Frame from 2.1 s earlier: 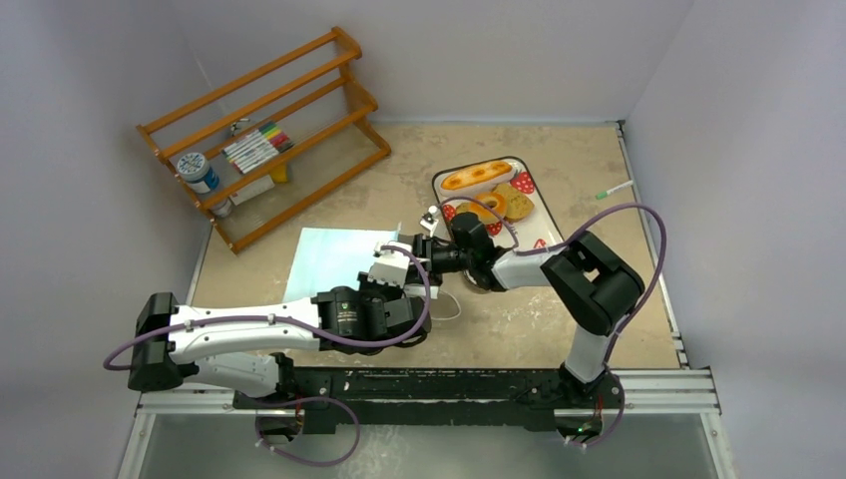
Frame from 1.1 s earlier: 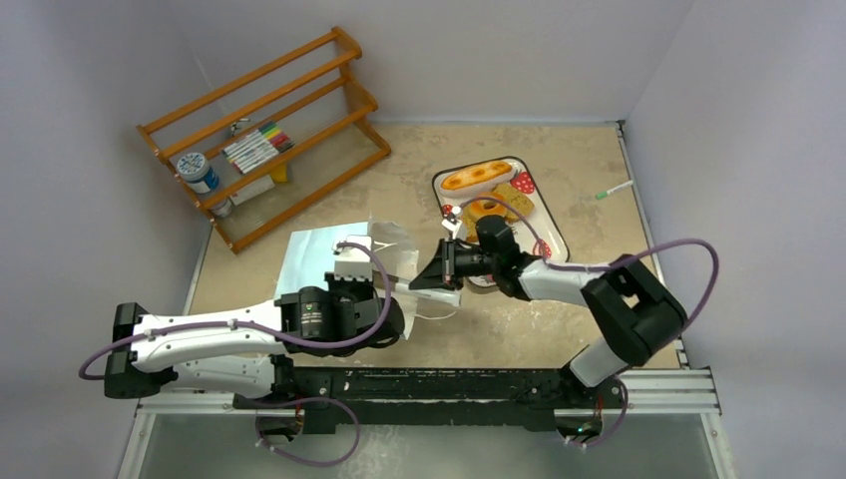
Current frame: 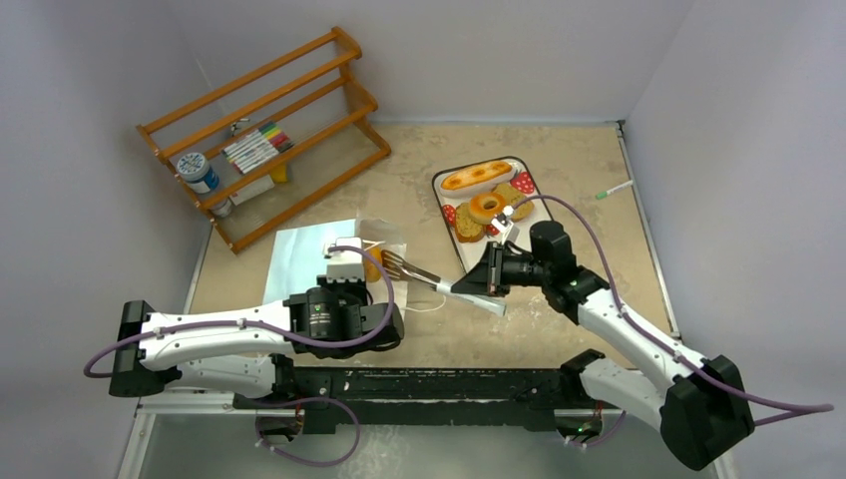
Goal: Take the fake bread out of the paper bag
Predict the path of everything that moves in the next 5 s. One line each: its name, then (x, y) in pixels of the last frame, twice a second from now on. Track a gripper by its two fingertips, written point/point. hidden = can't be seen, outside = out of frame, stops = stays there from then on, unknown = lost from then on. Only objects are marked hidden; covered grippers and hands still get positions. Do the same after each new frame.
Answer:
light blue paper bag: (336, 266) (336, 265) (336, 265) (340, 259) (342, 257) (344, 259) (349, 269) (356, 275) (361, 275) (369, 274) (376, 273)
white-handled metal tongs: (443, 284) (447, 280) (452, 278) (457, 274) (463, 266) (462, 277) (454, 297) (440, 298) (426, 302) (419, 300) (413, 297)
round orange bun: (371, 262) (375, 257) (391, 254) (386, 260) (380, 274) hidden hidden hidden hidden hidden hidden
robot's left gripper: (351, 280)/(353, 280) (353, 281)/(355, 281) (356, 281)/(358, 281) (366, 274)/(368, 274) (363, 270)/(365, 270) (367, 266)/(369, 266) (381, 289)/(382, 289) (387, 298)/(389, 298) (392, 296)/(394, 297) (398, 294)/(400, 294) (407, 292)/(409, 292)
robot's right gripper: (454, 289)/(454, 289) (459, 288)/(459, 288) (460, 281)/(461, 281) (464, 280)/(465, 280) (473, 272)/(473, 272) (472, 273)/(473, 273) (460, 303)/(464, 305) (446, 294)/(450, 297) (434, 301)/(439, 305) (427, 299)/(432, 304) (422, 306)/(428, 312)

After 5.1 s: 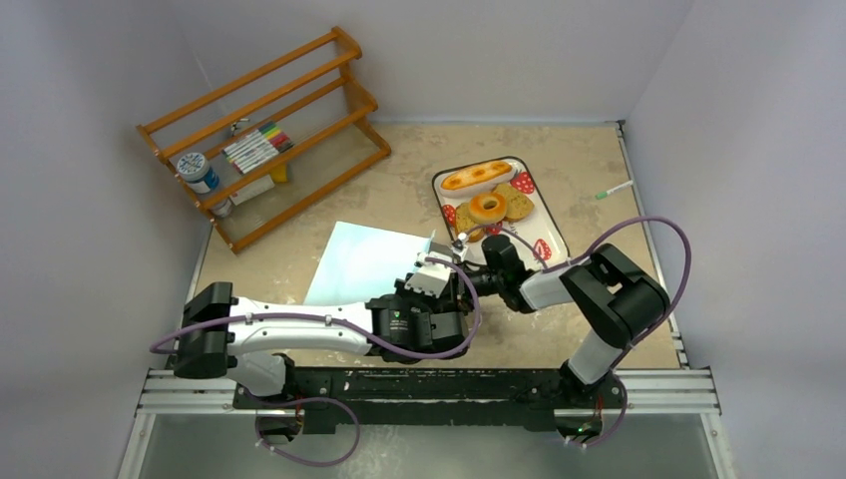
light blue paper bag: (378, 273) (379, 273) (376, 273) (370, 273) (364, 274) (360, 274) (359, 274) (357, 274) (354, 275) stops
white-handled metal tongs: (411, 296) (410, 296) (410, 298) (409, 301) (409, 304) (408, 306) (408, 307) (405, 307) (401, 308) (397, 311) (405, 319)
robot's left gripper: (409, 293)/(411, 294) (409, 292)/(411, 292) (404, 288)/(406, 289) (397, 293)/(399, 294) (388, 293)/(390, 294) (386, 294)/(388, 294) (385, 294)/(386, 295) stops
robot's right gripper: (421, 309)/(426, 314) (422, 313)/(422, 313) (428, 315)/(428, 315) (424, 302)/(430, 302) (411, 311)/(422, 306) (409, 318)/(423, 311) (410, 316)/(426, 307) (407, 319)/(422, 309) (405, 320)/(415, 313) (399, 326)/(406, 320) (407, 331)/(414, 325)

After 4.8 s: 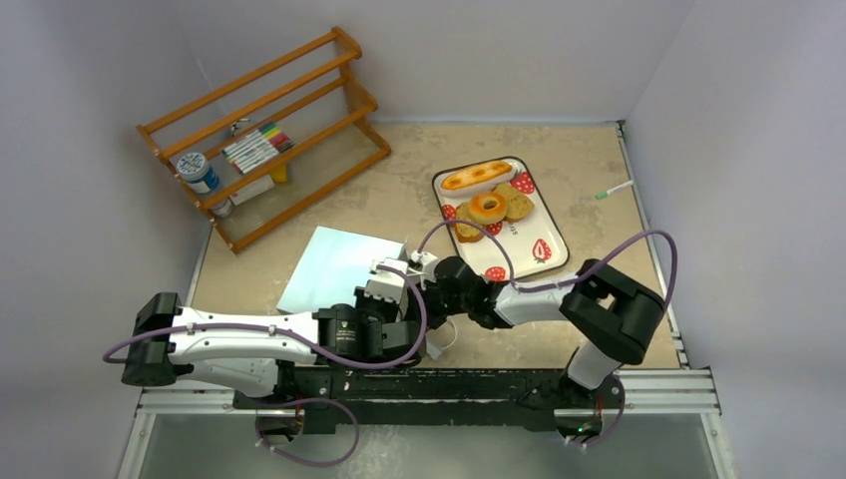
light blue paper bag: (350, 278) (352, 277) (353, 279) (352, 279) (352, 278) (348, 271) (339, 266) (339, 267) (352, 271) (379, 281) (382, 284)
white-handled metal tongs: (398, 315) (414, 324) (431, 323) (441, 315) (452, 294) (465, 286) (487, 272) (517, 267) (526, 265) stops
round orange bun: hidden hidden hidden (395, 314) hidden (411, 278) (448, 257) (484, 248) (506, 247) (516, 244) (519, 241)
robot's left gripper: (381, 298)/(383, 298) (377, 294)/(378, 295) (378, 300)/(380, 301) (376, 302)/(377, 302) (380, 301)/(382, 301) (373, 284)/(375, 284) (360, 277)/(362, 277) (366, 278)/(368, 278) (372, 280)/(374, 281) (393, 297)/(394, 298) (394, 301)/(396, 302)
robot's right gripper: (400, 329)/(407, 324) (417, 335)/(423, 330) (435, 329)/(442, 325) (449, 320)/(457, 317) (451, 297)/(460, 295) (467, 291)/(476, 290) (494, 274)/(504, 275) (525, 267)/(536, 271) (523, 273)/(534, 279) (527, 266)/(537, 272) (519, 272)/(531, 279)

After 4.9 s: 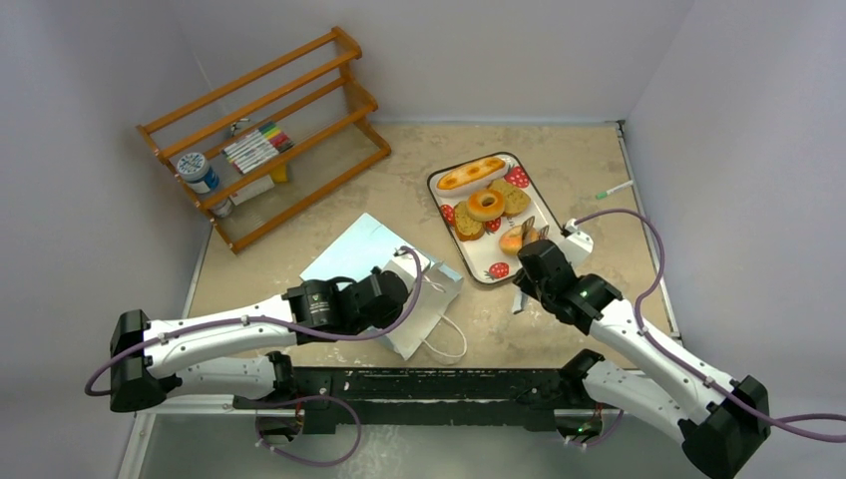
light blue paper bag: (382, 284) (379, 282) (377, 280) (374, 279) (376, 276) (378, 273) (377, 269) stops
white-handled metal tongs: (526, 266) (526, 266) (530, 261) (534, 255) (531, 257) (529, 258) (502, 283) (471, 310) (441, 297) (418, 288) (412, 291)
robot's left gripper: (395, 302)/(396, 303) (392, 297)/(394, 298) (389, 293)/(390, 294) (379, 286)/(380, 287) (395, 296)/(396, 297) (403, 291)/(405, 292) (403, 285)/(405, 286) (401, 282)/(402, 283) (400, 288)/(407, 293) (391, 290)/(410, 291) (370, 288)/(393, 276)
robot's right gripper: (521, 272)/(532, 278) (519, 273)/(533, 281) (523, 264)/(536, 272) (529, 258)/(542, 267) (532, 247)/(545, 254) (528, 253)/(539, 257) (511, 283)/(520, 283) (487, 315)/(494, 314) (443, 294)/(449, 292) (429, 283)/(435, 281) (418, 291)/(424, 288)

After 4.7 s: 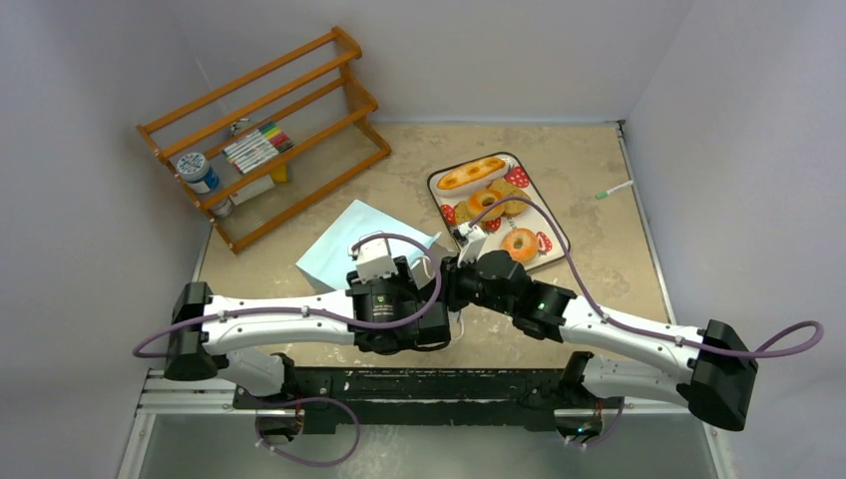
white-handled metal tongs: (412, 287) (412, 293) (412, 300) (409, 307) (404, 303) (398, 292) (394, 287) (392, 283) (390, 282) stops
robot's left gripper: (379, 287)/(404, 280) (370, 277)/(400, 260) (352, 277)/(382, 262) (339, 268)/(368, 249) (327, 263)/(351, 237) (317, 262)/(340, 236) (306, 265)/(328, 239) (296, 272)/(318, 243) (303, 284)/(318, 262) (305, 267)/(306, 266) (308, 259)/(309, 258)
robot's right gripper: (418, 291)/(424, 288) (418, 292)/(424, 289) (422, 308)/(427, 307) (422, 315)/(426, 316) (418, 303)/(421, 306) (409, 295)/(412, 297) (404, 287)/(407, 290) (403, 285)/(406, 288) (402, 287)/(406, 290) (401, 286)/(405, 289) (394, 289)/(398, 292)

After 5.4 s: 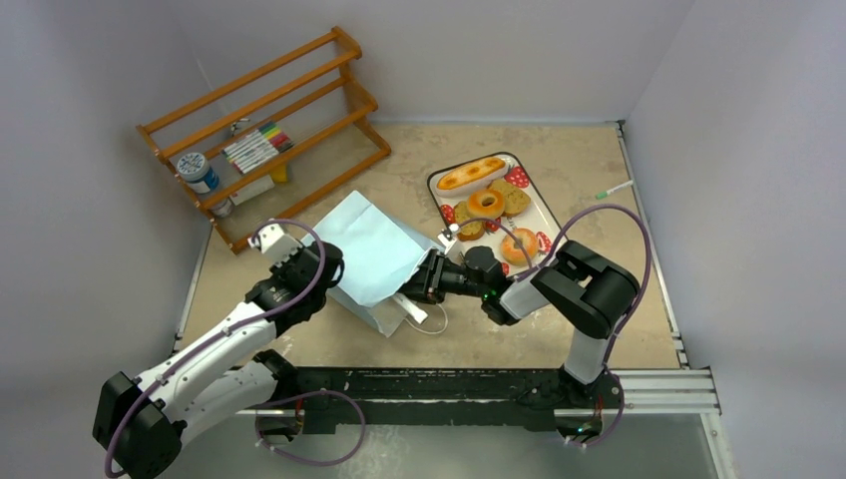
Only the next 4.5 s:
light blue paper bag: (371, 259) (372, 257) (373, 255) (374, 258) (374, 259) (375, 260) (377, 260) (376, 256) (375, 250) (373, 239)
white-handled metal tongs: (381, 284) (379, 284) (378, 284) (380, 297) (381, 306) (383, 300) (386, 293) (386, 289) (393, 293) (402, 296)
robot's right gripper: (392, 288)/(396, 292) (391, 289)/(395, 292) (387, 292)/(391, 295) (388, 308)/(391, 310) (388, 310)/(391, 312) (406, 309)/(409, 314) (400, 299)/(401, 305) (393, 295)/(393, 297) (398, 299)/(398, 300) (413, 305)/(413, 305)

